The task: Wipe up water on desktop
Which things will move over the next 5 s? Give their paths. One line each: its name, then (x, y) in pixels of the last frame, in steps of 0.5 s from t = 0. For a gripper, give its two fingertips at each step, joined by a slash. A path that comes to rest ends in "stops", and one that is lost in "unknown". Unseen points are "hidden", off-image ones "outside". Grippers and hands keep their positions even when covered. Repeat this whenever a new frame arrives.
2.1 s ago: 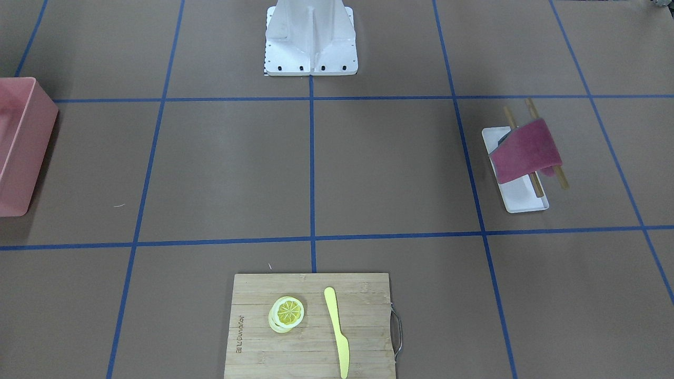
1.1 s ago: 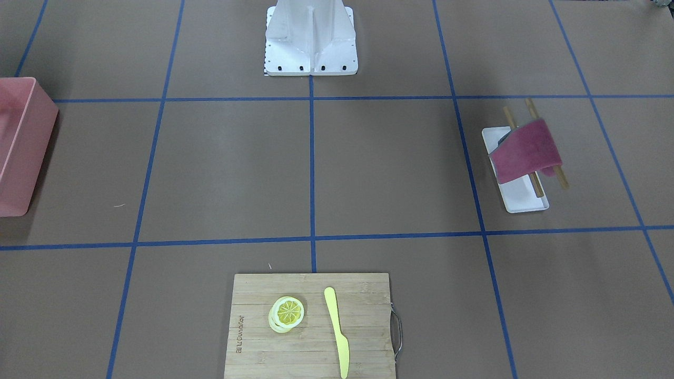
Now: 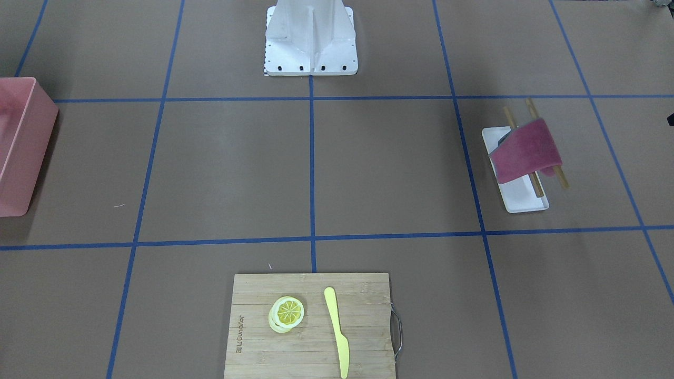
pink cloth: (526, 151) (526, 151) (526, 151) (526, 151) (526, 151) (524, 151) (514, 150) (480, 150) (446, 149) (382, 150) (288, 156)
robot's left gripper: outside/(671, 124) outside/(649, 129) (623, 146)/(589, 142) (584, 145)/(552, 143) (576, 149)/(546, 148) (560, 151)/(541, 152) (549, 152)/(546, 152) (542, 145)/(541, 144) (508, 145)/(506, 145) (384, 139)/(382, 139) (279, 142)/(277, 142)

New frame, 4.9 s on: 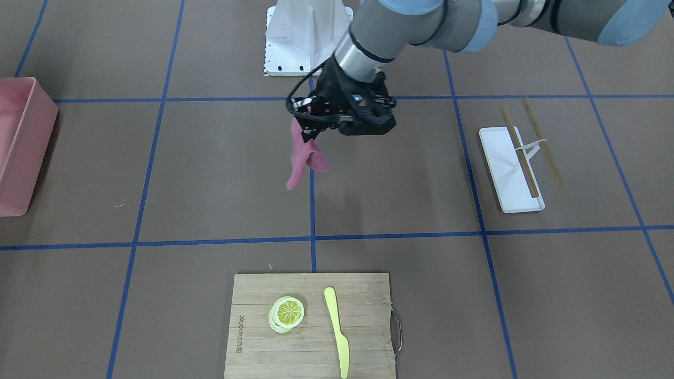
pink cloth: (304, 154) (247, 161) (216, 164) (201, 165) (187, 165) (176, 161) (166, 154) (179, 150) (194, 146) (225, 138) (278, 125)
robot's left gripper: (307, 139)/(305, 140) (234, 145)/(232, 145) (199, 146)/(198, 147) (190, 161)/(188, 161) (181, 154)/(179, 154) (170, 138)/(168, 138) (166, 134)/(164, 135) (165, 132)/(164, 132) (203, 120)/(177, 124) (313, 100)/(277, 102) (349, 93)/(316, 93)
robot's right gripper: outside (14, 120)/outside (88, 109)/(55, 145) (158, 107)/(126, 142) (176, 108)/(143, 143) (175, 114)/(141, 147) (173, 120)/(147, 145) (162, 132)/(160, 134) (166, 132)/(164, 134) (225, 124)/(223, 126) (280, 112)/(278, 113)

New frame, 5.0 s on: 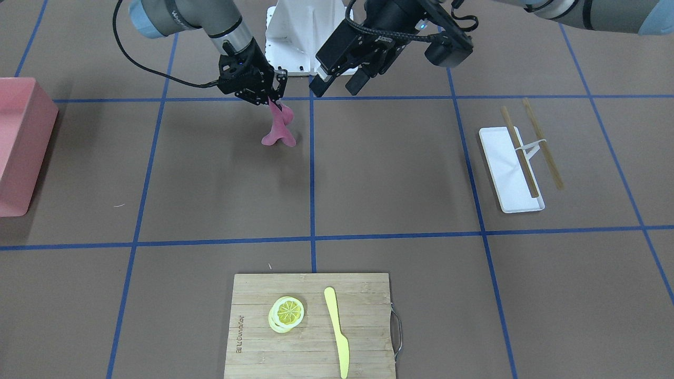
pink cloth: (279, 125) (236, 139) (197, 152) (240, 153) (267, 153) (186, 147) hidden hidden (1, 112) (0, 125) (0, 131)
robot's left gripper: (348, 93)/(315, 93) (363, 84)/(332, 83) (371, 85)/(341, 85) (397, 89)/(368, 90) (416, 97)/(388, 99) (420, 98)/(393, 101) (423, 101)/(397, 105) (430, 108)/(404, 113) (438, 111)/(412, 115) (492, 125)/(464, 126) (631, 143)/(592, 138)
robot's right gripper: (280, 112)/(278, 113) (257, 132)/(255, 132) (187, 142)/(185, 143) (239, 145)/(237, 145) (275, 142)/(274, 142) (191, 134)/(189, 134) (76, 124)/(74, 124) outside outside outside outside

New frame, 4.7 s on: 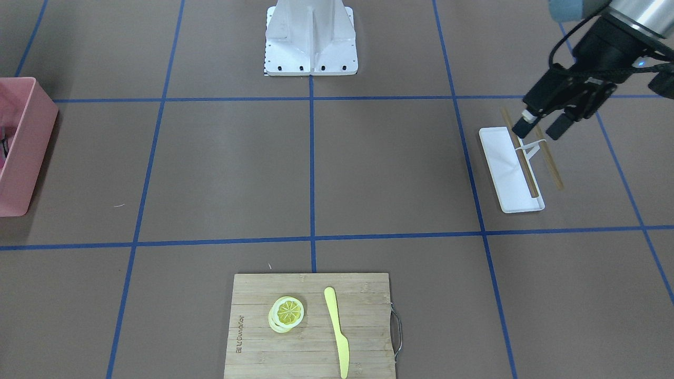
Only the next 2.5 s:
robot's left gripper: (545, 137)/(514, 135) outside/(635, 134) outside/(663, 121) outside/(660, 111) outside/(654, 107) outside/(654, 108)

